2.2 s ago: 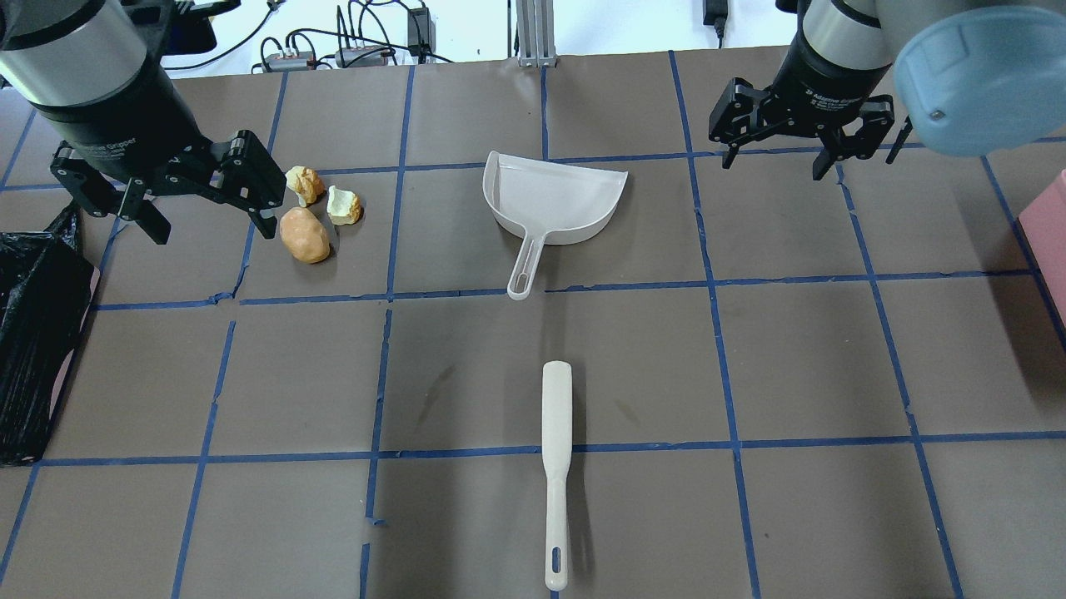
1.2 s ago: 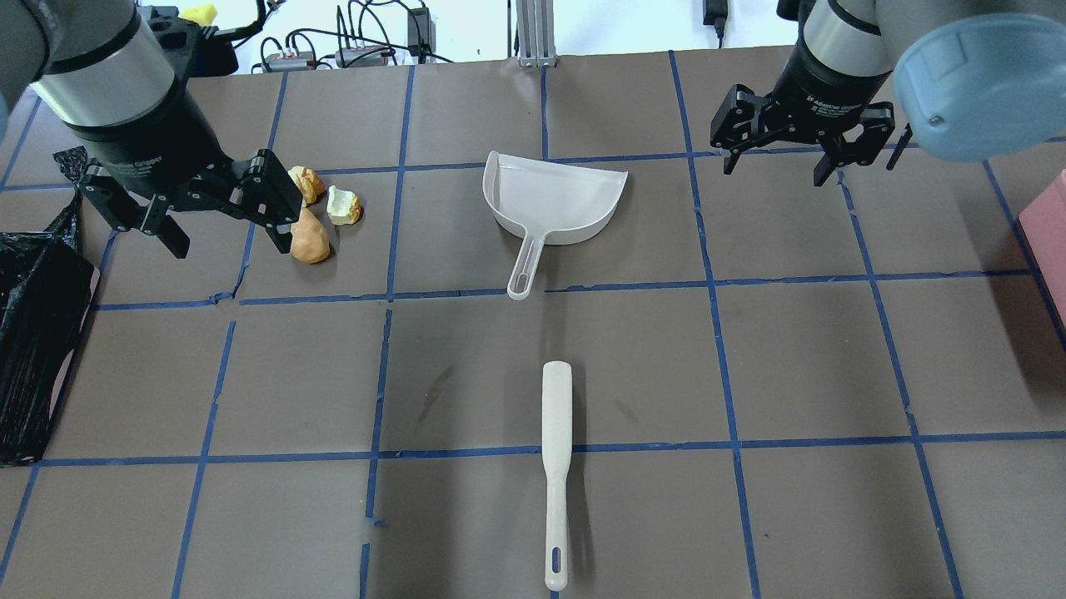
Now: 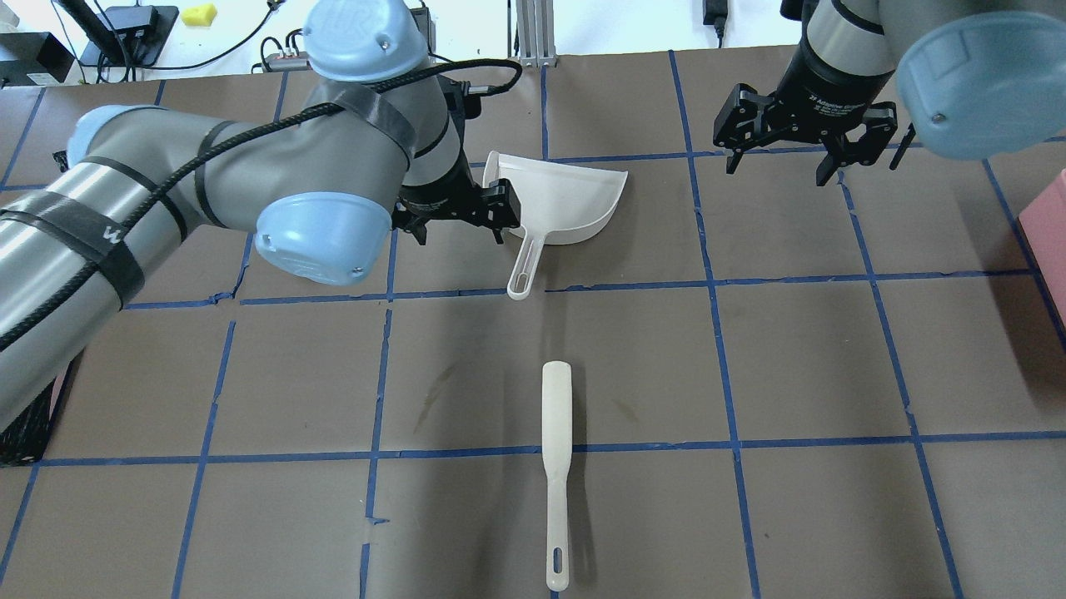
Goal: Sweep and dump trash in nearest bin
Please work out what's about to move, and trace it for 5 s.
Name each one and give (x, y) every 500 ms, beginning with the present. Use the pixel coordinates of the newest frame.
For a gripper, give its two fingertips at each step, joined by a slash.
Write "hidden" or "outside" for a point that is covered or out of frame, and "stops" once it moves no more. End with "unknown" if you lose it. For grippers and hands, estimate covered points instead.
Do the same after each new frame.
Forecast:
white dustpan: (551, 205) (551, 205) (551, 205) (551, 205) (553, 201) (554, 196) (519, 167) (433, 149) (325, 167) (273, 183) (221, 198)
robot's left gripper: (431, 240)/(502, 239) (477, 259)/(542, 262) (498, 266)/(560, 271) (506, 277)/(563, 284) (515, 280)/(555, 287) (523, 274)/(544, 278) (477, 242)/(499, 247) (358, 215)/(379, 223) (224, 223)/(242, 234) (105, 233)/(117, 248) (60, 228)/(65, 247)
robot's right gripper: (733, 168)/(816, 179) (734, 168)/(816, 180) (735, 169)/(817, 180) (736, 168)/(818, 180) (736, 168)/(818, 180) (735, 169)/(818, 180) (727, 173)/(810, 185) (701, 215)/(782, 226) (621, 289)/(700, 299) (555, 378)/(635, 382) (558, 440)/(637, 444)

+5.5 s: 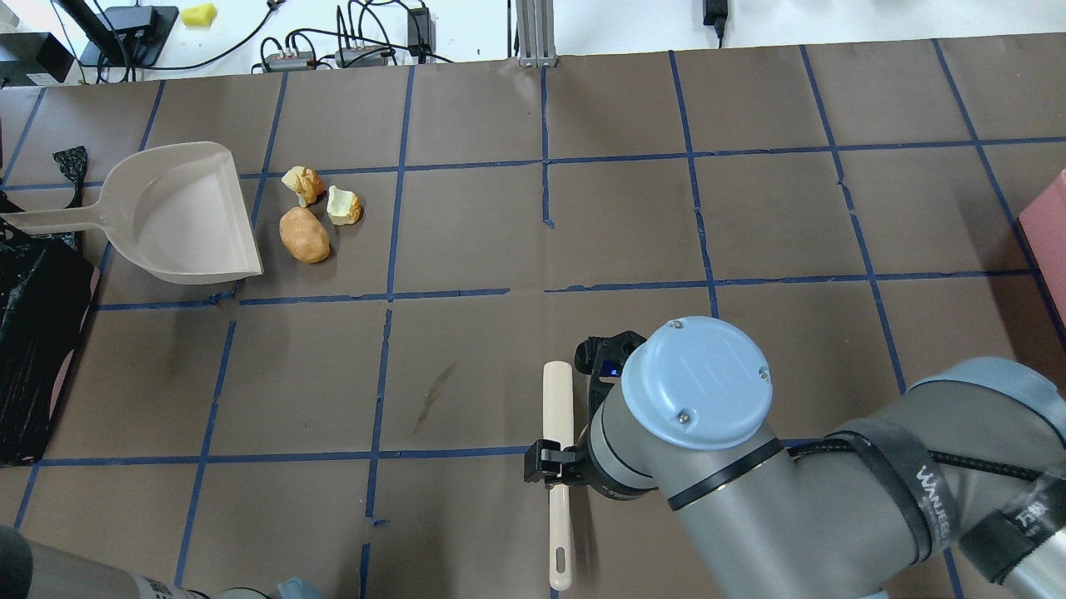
white dustpan: (172, 213) (170, 217) (188, 221) (199, 229) (205, 233) (209, 234) (219, 232) stops
robot's left gripper: (29, 221)/(30, 241) (34, 220)/(34, 239) (64, 226)/(63, 244) (77, 239)/(77, 256) (85, 241)/(85, 258) (91, 241)/(90, 258) (103, 234)/(102, 252) stops
robot's right gripper: (552, 478)/(633, 485) (535, 472)/(613, 481) (527, 473)/(604, 482) (529, 479)/(605, 488) (524, 480)/(598, 491) (522, 492)/(594, 503) (530, 511)/(601, 521) (525, 523)/(595, 532) (523, 524)/(589, 532) (529, 524)/(581, 529) (534, 520)/(554, 522)

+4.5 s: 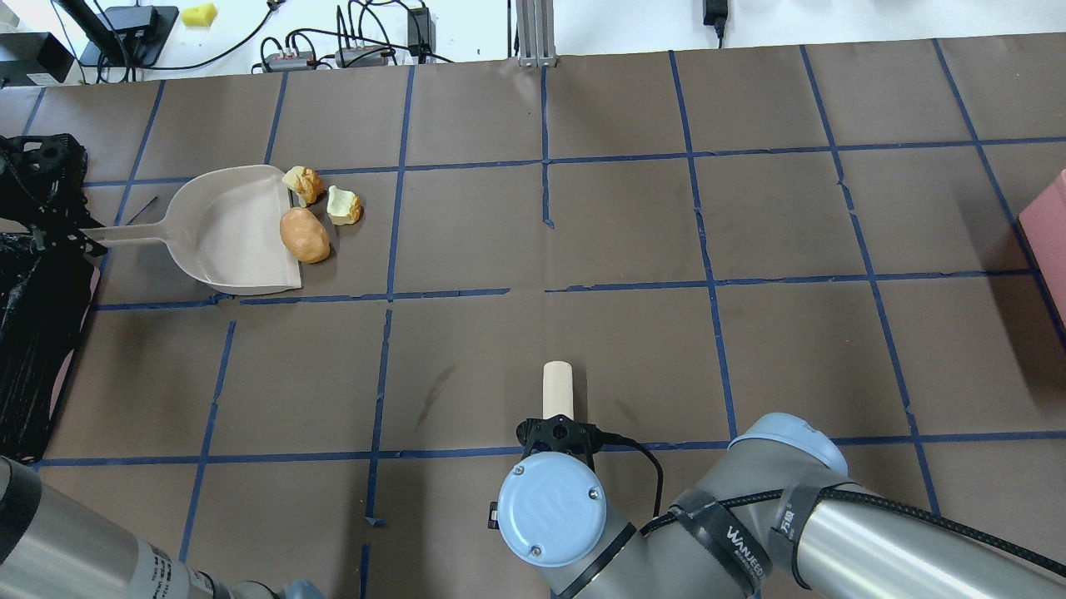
white hand brush: (556, 466) (547, 460) (536, 441) (495, 362) (457, 291) (429, 258) (402, 226) (377, 205) (363, 198) stops
robot's right gripper: (529, 524)/(580, 529) (534, 519)/(554, 522) (524, 502)/(544, 504) (479, 433)/(499, 435) (442, 338)/(461, 340) (408, 290)/(426, 292) (388, 269)/(406, 271) (362, 256)/(380, 259) (350, 249)/(367, 252) stops

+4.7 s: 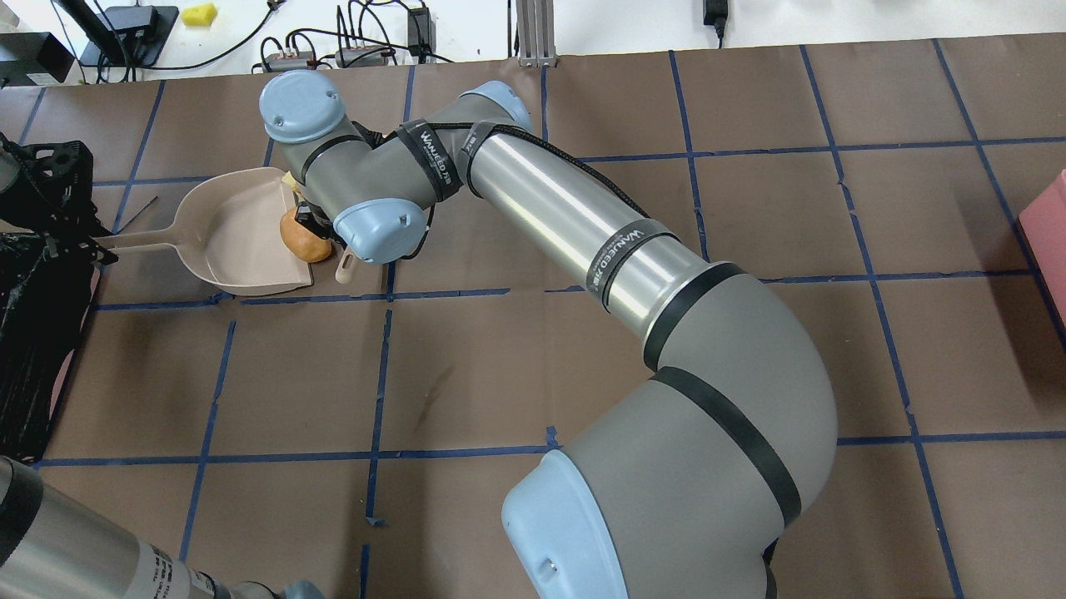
white hand brush: (365, 196) (356, 204) (348, 212) (325, 227) (299, 244) (273, 255) (249, 256) (293, 229) (326, 212) (334, 212) (338, 205)
brown potato-shaped roll: (305, 235) hidden hidden hidden hidden hidden hidden hidden (254, 262) stops
robot's right gripper: (352, 248)/(368, 251) (344, 256)/(360, 259) (338, 264)/(354, 266) (321, 277)/(337, 280) (288, 291)/(305, 294) (244, 304)/(262, 309) (224, 300)/(242, 305) (286, 260)/(304, 264) (327, 268)/(344, 271) (325, 274)/(343, 275) (332, 265)/(350, 265)

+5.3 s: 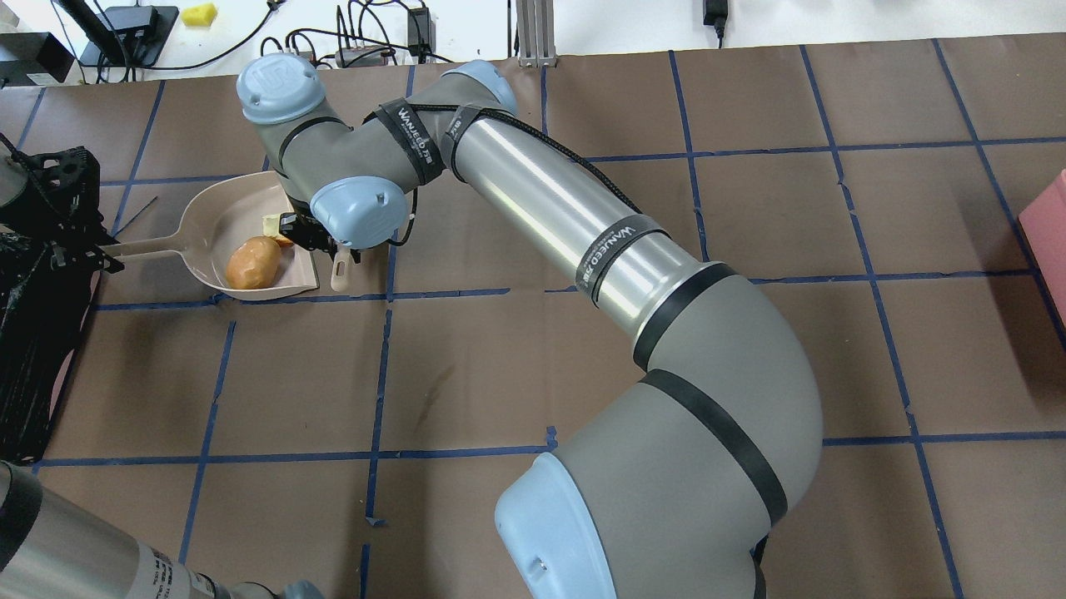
white dustpan: (238, 240) (238, 240) (238, 240) (238, 240) (238, 240) (238, 240) (238, 240) (239, 239) (247, 232) (252, 222) (246, 207)
white hand brush: (346, 200) (348, 200) (340, 202) (332, 204) (321, 207) (300, 212) (279, 216) (317, 184) (375, 154) (444, 137) (480, 141)
brown potato-shaped roll: (253, 263) (253, 263) (253, 263) (253, 263) (253, 263) (252, 263) (251, 263) (256, 262) (264, 257) (267, 247) (262, 232)
small golden bread piece: hidden hidden hidden hidden hidden hidden hidden hidden (290, 190) (291, 179) (281, 162)
pale yellow food chunk: (278, 228) (278, 228) (278, 228) (278, 228) (278, 228) hidden hidden (278, 229) (285, 222) (287, 212) (281, 195)
robot's right gripper: (339, 259)/(356, 258) (340, 259)/(358, 257) (336, 258)/(353, 256) (334, 258)/(351, 256) (312, 262)/(329, 260) (285, 277)/(303, 275) (269, 271)/(288, 270) (304, 238)/(322, 238) (361, 203)/(378, 204) (440, 195)/(456, 196) (470, 201)/(488, 202)

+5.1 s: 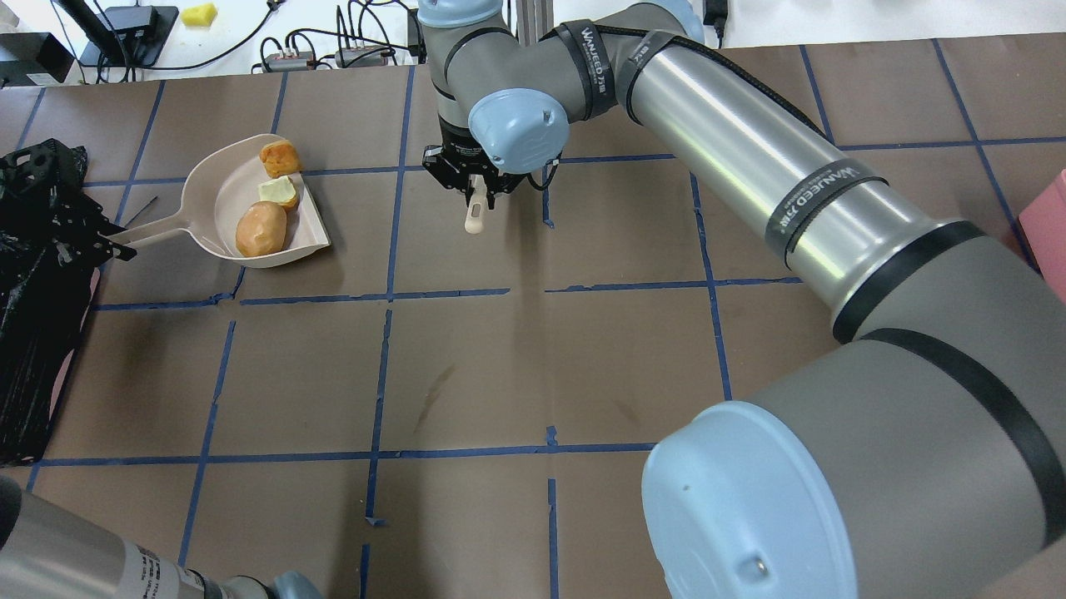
white dustpan: (245, 205) (185, 183) (125, 161) hidden hidden hidden hidden hidden hidden hidden hidden
white hand brush: (485, 141) (518, 196) (552, 251) (555, 298) (550, 344) (546, 389) (547, 406) (545, 398) stops
brown potato-shaped roll: (261, 230) (204, 208) (147, 186) hidden hidden hidden hidden hidden hidden hidden hidden
small golden bread piece: (280, 160) (215, 133) (150, 106) hidden hidden hidden hidden hidden hidden hidden hidden
pale yellow food chunk: (280, 193) (218, 168) (156, 143) hidden hidden hidden hidden hidden hidden hidden hidden
robot's left gripper: (137, 238)/(140, 254) (108, 226)/(114, 241) (25, 231)/(34, 246) outside outside outside outside outside outside outside outside
robot's right gripper: (473, 202)/(491, 204) (501, 232)/(521, 233) (539, 306)/(561, 306) (561, 374)/(582, 373) (549, 419)/(569, 417) (538, 453)/(558, 451) (546, 473)/(565, 471) (536, 456)/(556, 455) (537, 452)/(557, 451) (540, 455)/(560, 454) (545, 464)/(564, 463)

